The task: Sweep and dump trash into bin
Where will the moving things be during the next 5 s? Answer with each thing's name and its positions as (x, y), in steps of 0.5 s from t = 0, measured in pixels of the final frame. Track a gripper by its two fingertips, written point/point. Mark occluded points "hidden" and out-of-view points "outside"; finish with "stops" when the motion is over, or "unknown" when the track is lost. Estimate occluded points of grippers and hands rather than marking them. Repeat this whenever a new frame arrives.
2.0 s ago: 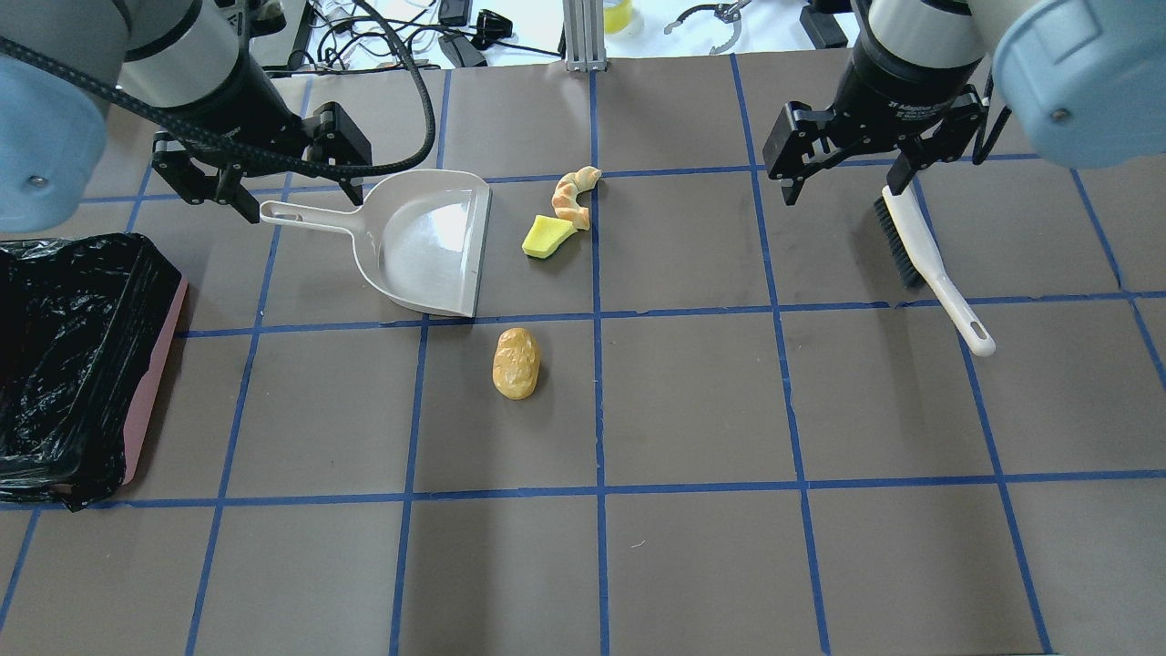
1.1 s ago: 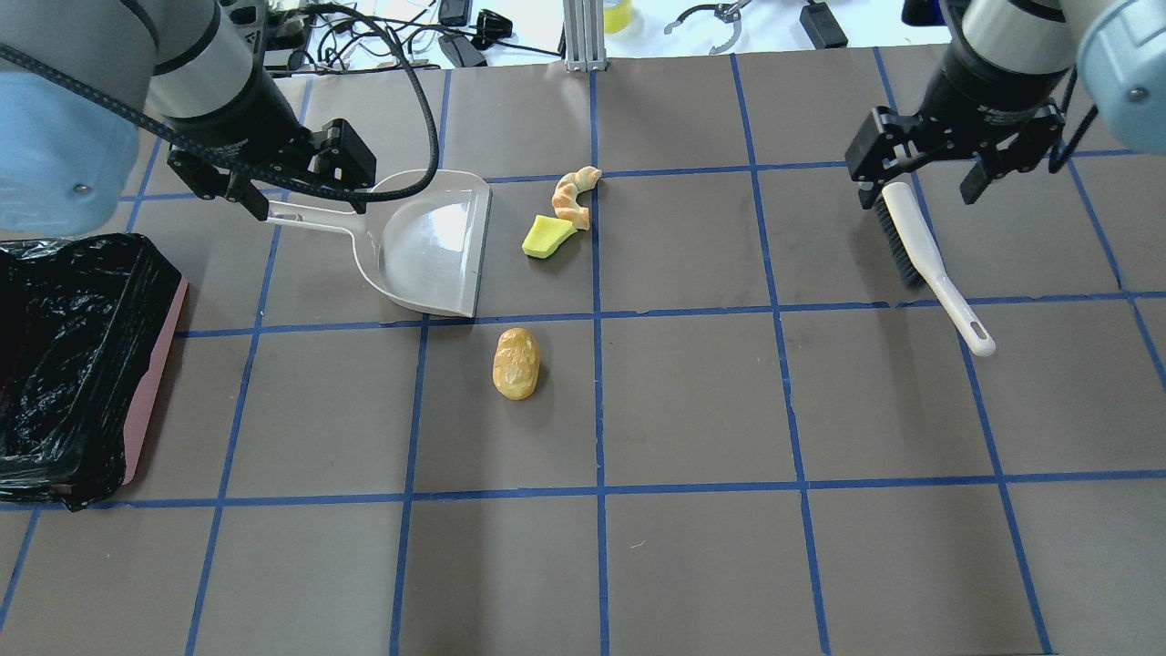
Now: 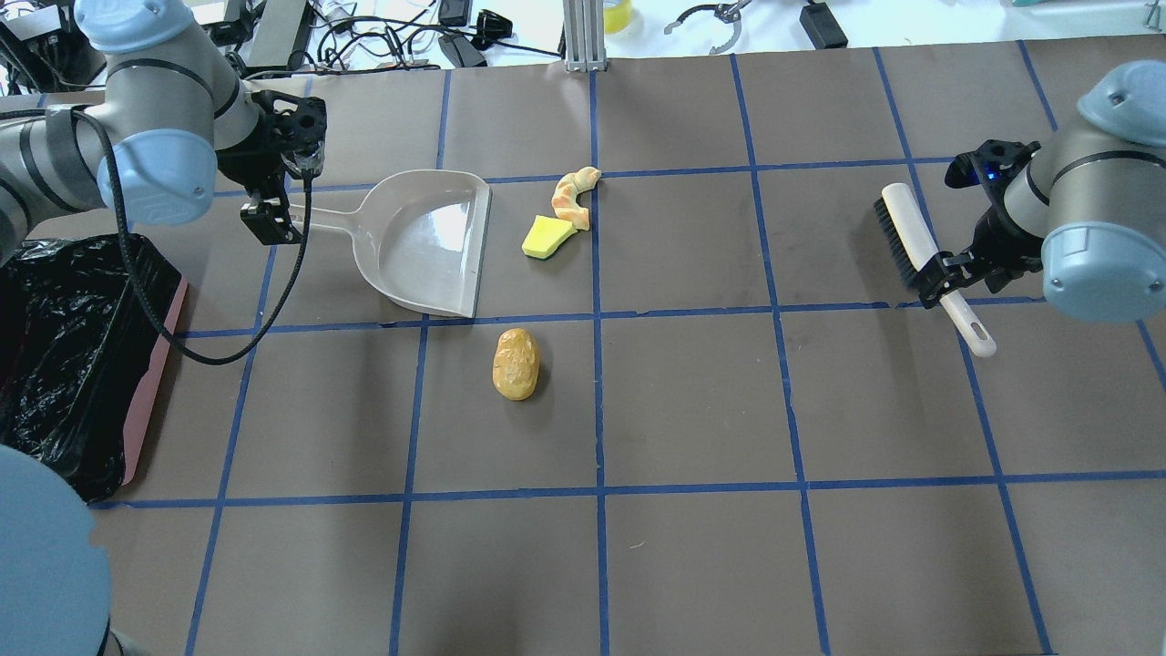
white hand brush with black bristles: (925, 261) (925, 261) (925, 261) (925, 261) (922, 257) (924, 218) (820, 195) (724, 195) (662, 193) (628, 188) (602, 198)
robot's left gripper: (304, 185)/(301, 243) (317, 192)/(299, 247) (321, 203)/(309, 256) (322, 206)/(313, 254) (320, 218)/(316, 237) stops
robot's right gripper: (925, 301)/(987, 287) (924, 319)/(976, 306) (932, 325)/(977, 313) (943, 324)/(972, 316) (949, 320)/(967, 315) (939, 283)/(960, 280) (829, 258)/(850, 256) (723, 252)/(743, 250) (657, 253)/(676, 251) (627, 245)/(646, 244) (604, 255)/(622, 254)

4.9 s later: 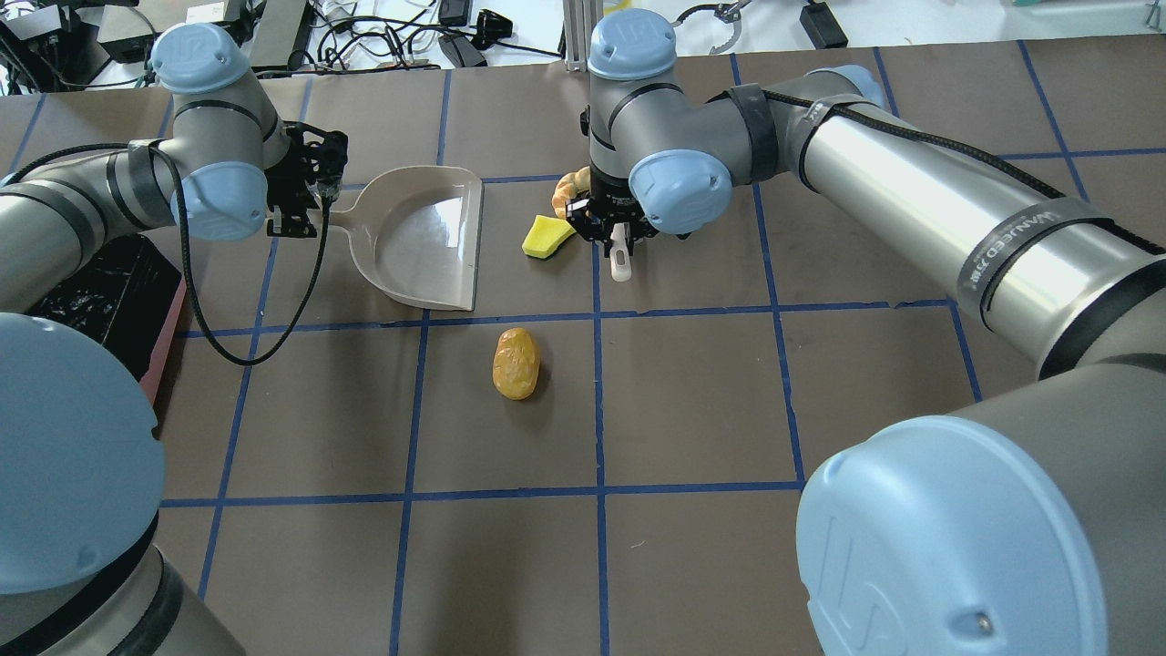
beige dustpan: (403, 235) (403, 235) (403, 235) (403, 235) (403, 235) (403, 235) (401, 232) (375, 229) (294, 231) (214, 234) (211, 260)
white hand brush with black bristles: (607, 195) (585, 208) (547, 228) (511, 243) (483, 251) (462, 258) (468, 249) (503, 253) (528, 312) (553, 372) (563, 400)
yellow sponge piece: (547, 235) (530, 242) (498, 260) (465, 276) (444, 284) hidden hidden (385, 269) (304, 275) (222, 280) (213, 304)
small croissant: (574, 195) (556, 203) (523, 218) (484, 229) (457, 233) hidden hidden (412, 222) (333, 222) (255, 222) (248, 246)
robot's left gripper: (316, 218)/(313, 237) (314, 217)/(311, 236) (314, 218)/(311, 237) (314, 217)/(310, 236) (314, 217)/(310, 236) (313, 216)/(310, 235) (313, 216)/(310, 235) (315, 207)/(313, 226) (265, 203)/(263, 223) (134, 222)/(131, 245) (24, 265)/(20, 289)
robot's right gripper: (608, 252)/(626, 252) (581, 266)/(599, 266) (534, 291)/(552, 292) (495, 294)/(513, 298) (458, 309)/(476, 314) (423, 310)/(441, 316) (426, 301)/(445, 306) (494, 303)/(515, 307) (566, 383)/(588, 387) (556, 445)/(578, 449) (541, 452)/(562, 456)

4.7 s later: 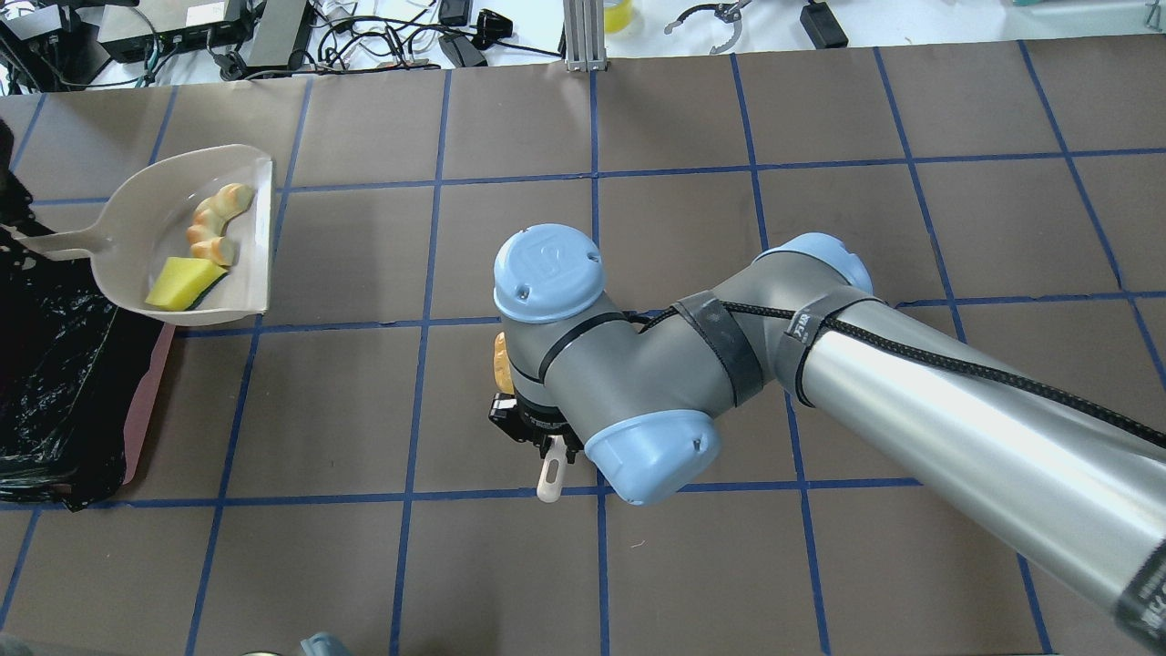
beige dustpan: (175, 235) (245, 284) (316, 332) (364, 358) (389, 360) (401, 356) (401, 346) (391, 335) (373, 323) (349, 312) (236, 314)
white hand brush with black bristles: (565, 401) (560, 399) (556, 398) (545, 395) (527, 392) (499, 382) (461, 367) (467, 345) (506, 317) (552, 289) (687, 245)
yellow sponge piece: (182, 282) (243, 325) (304, 367) (350, 389) (380, 390) hidden hidden hidden hidden (342, 340) (228, 349)
small croissant: (217, 222) (277, 269) (337, 315) (382, 340) (410, 343) hidden hidden hidden hidden (358, 297) (241, 303)
yellow-brown potato: (516, 363) (516, 363) (516, 363) (516, 363) hidden hidden hidden hidden hidden (389, 268) (270, 266)
robot's left gripper: (60, 246)/(57, 270) (66, 272)/(61, 296) (178, 323)/(173, 347) (267, 346)/(260, 368) (289, 351)/(283, 373) (310, 341)/(305, 363) (306, 332)/(301, 354) (300, 318)/(295, 340) (297, 315)/(292, 337) (250, 301)/(247, 324) (157, 300)/(156, 323)
robot's right gripper: (547, 453)/(569, 457) (538, 451)/(559, 456) (537, 452)/(558, 457) (526, 452)/(547, 457) (509, 453)/(529, 458) (462, 440)/(482, 446) (410, 424)/(430, 432) (414, 415)/(433, 422) (455, 398)/(476, 402) (542, 353)/(564, 354) (691, 271)/(714, 272)

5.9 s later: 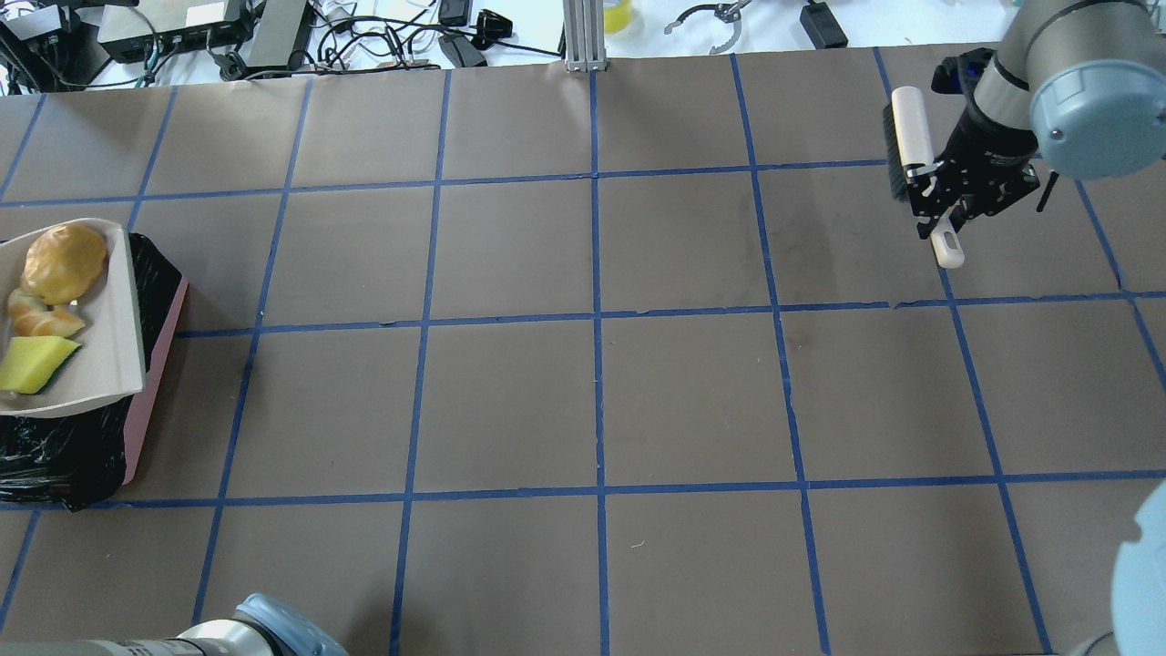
beige dustpan: (40, 319) (7, 348) hidden hidden hidden hidden hidden (310, 144) (354, 179) (397, 215) (405, 227)
white hand brush with black bristles: (918, 169) (944, 225) (942, 250) (939, 260) (942, 273) stops
yellow sponge piece: (33, 364) hidden hidden hidden (9, 430) hidden hidden hidden hidden hidden hidden
small croissant: (40, 312) hidden hidden hidden (38, 370) (38, 370) (38, 370) (38, 370) hidden hidden hidden
yellow-brown potato: (64, 262) (7, 288) hidden hidden (115, 317) stops
robot's left gripper: outside outside outside outside outside outside (13, 40)/(3, 67) (233, 126)/(230, 148) (308, 189)/(305, 208) (320, 207)/(316, 226) (321, 206)/(315, 244)
robot's right gripper: (923, 235)/(944, 235) (957, 288)/(977, 288) (952, 312)/(972, 312) (950, 316)/(970, 316) (940, 312)/(986, 313) (954, 298)/(1004, 297) (937, 242)/(992, 239) (852, 208)/(914, 196) (812, 207)/(882, 193) stops

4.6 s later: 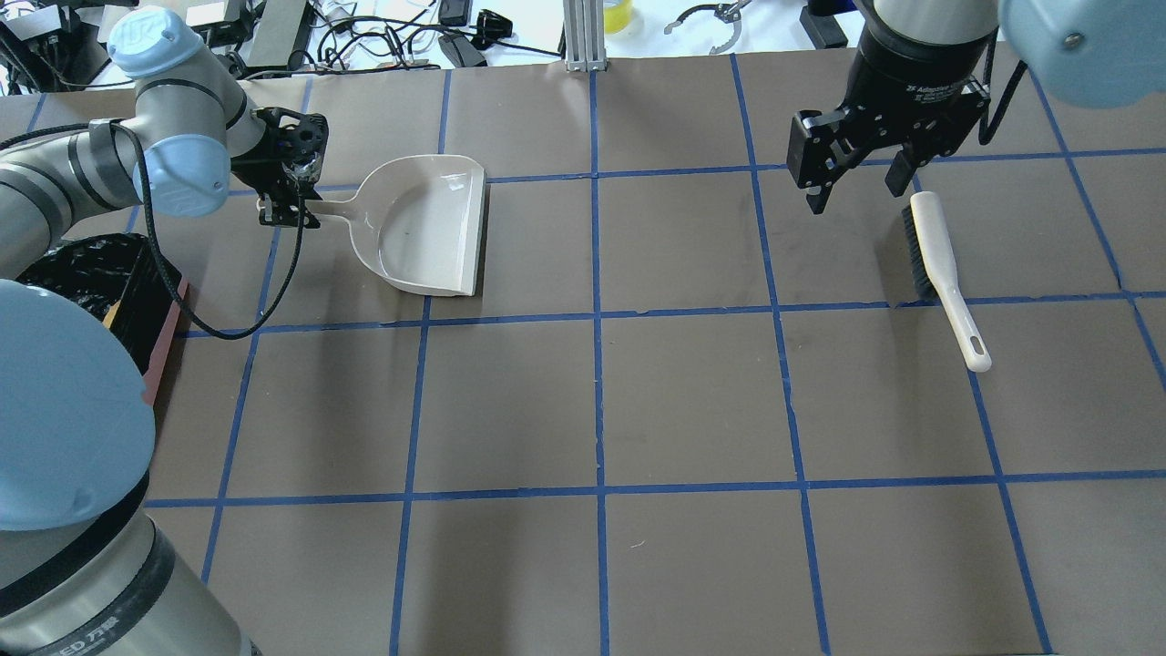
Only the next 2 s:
robot's left gripper: (320, 210)/(317, 228) (323, 199)/(318, 243) (322, 156)/(332, 216) (268, 179)/(318, 229) (231, 215)/(317, 223)

